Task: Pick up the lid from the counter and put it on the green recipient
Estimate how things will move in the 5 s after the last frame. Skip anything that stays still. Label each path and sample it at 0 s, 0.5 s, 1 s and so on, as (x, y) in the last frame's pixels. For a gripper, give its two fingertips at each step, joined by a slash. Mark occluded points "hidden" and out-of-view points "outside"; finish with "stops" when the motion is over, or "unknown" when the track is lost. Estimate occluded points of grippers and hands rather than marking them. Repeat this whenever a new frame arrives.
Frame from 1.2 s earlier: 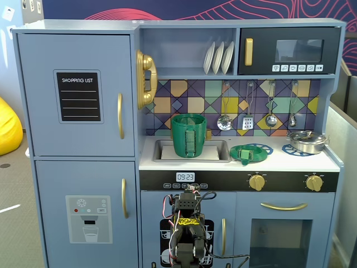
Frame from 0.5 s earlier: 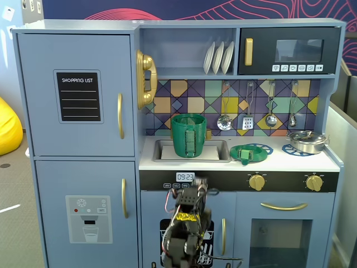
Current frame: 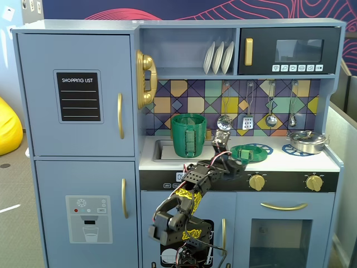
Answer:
green plastic lid: (248, 154) (248, 154) (248, 154) (246, 152) (235, 130) (221, 114) (207, 114) (192, 114) (189, 117) stops
black robot gripper: (234, 171)/(237, 162) (244, 160)/(251, 153) (245, 157)/(248, 153) (242, 155)/(245, 152) (232, 133)/(235, 130) (219, 117)/(222, 115) (205, 118)/(209, 115) (192, 118)/(195, 115) (189, 120)/(192, 117) (188, 122)/(195, 118) (185, 124)/(194, 119)

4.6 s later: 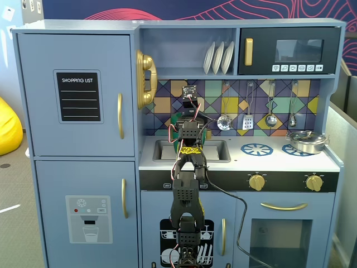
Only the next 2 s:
black robot gripper: (187, 122)/(196, 118) (185, 124)/(194, 120) (193, 177)/(197, 173) (191, 209)/(192, 207) (190, 213)/(190, 211)

